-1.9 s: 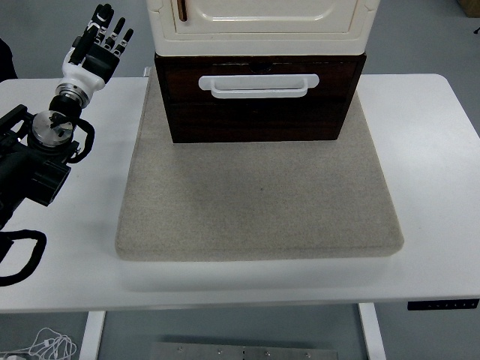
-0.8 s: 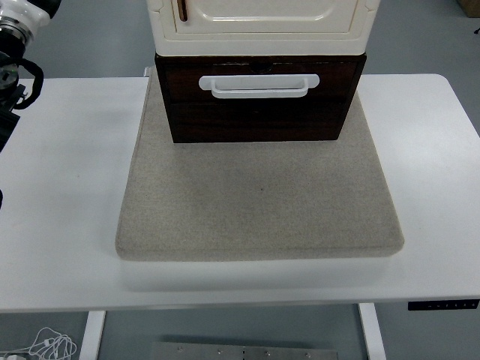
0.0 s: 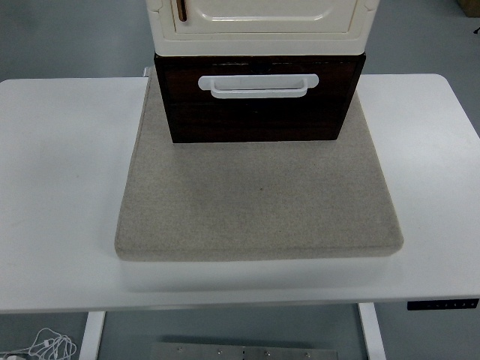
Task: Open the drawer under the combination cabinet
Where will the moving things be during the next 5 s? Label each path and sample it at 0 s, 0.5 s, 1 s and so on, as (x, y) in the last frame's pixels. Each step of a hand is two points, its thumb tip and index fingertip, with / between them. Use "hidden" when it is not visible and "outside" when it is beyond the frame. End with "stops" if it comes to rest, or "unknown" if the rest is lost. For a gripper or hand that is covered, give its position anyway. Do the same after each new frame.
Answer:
black and white robot hand: outside outside outside outside (250, 78)/(263, 18) (239, 110)/(249, 58) (244, 126)/(250, 79) (251, 129)/(253, 83) (255, 130)/(256, 85) (261, 133)/(261, 88) (261, 130)/(260, 87)

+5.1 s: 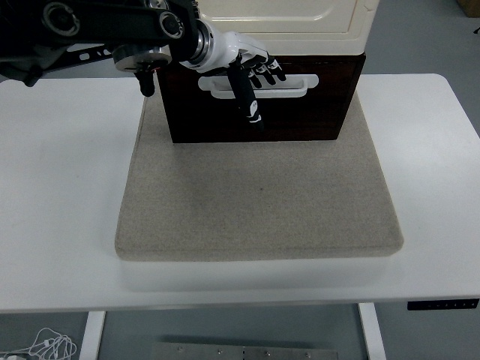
dark wooden drawer with white handle: (259, 81) (260, 83) (261, 86) (261, 90) (262, 93) (263, 97) (263, 98) (263, 102) stops
black and white robot hand: (261, 130)/(259, 87) (259, 135)/(258, 91) (257, 140)/(256, 96) (255, 146)/(256, 102) (255, 152)/(264, 109) (254, 161)/(266, 117) (252, 163)/(266, 120) (249, 172)/(266, 130) (287, 146)/(294, 94) outside outside

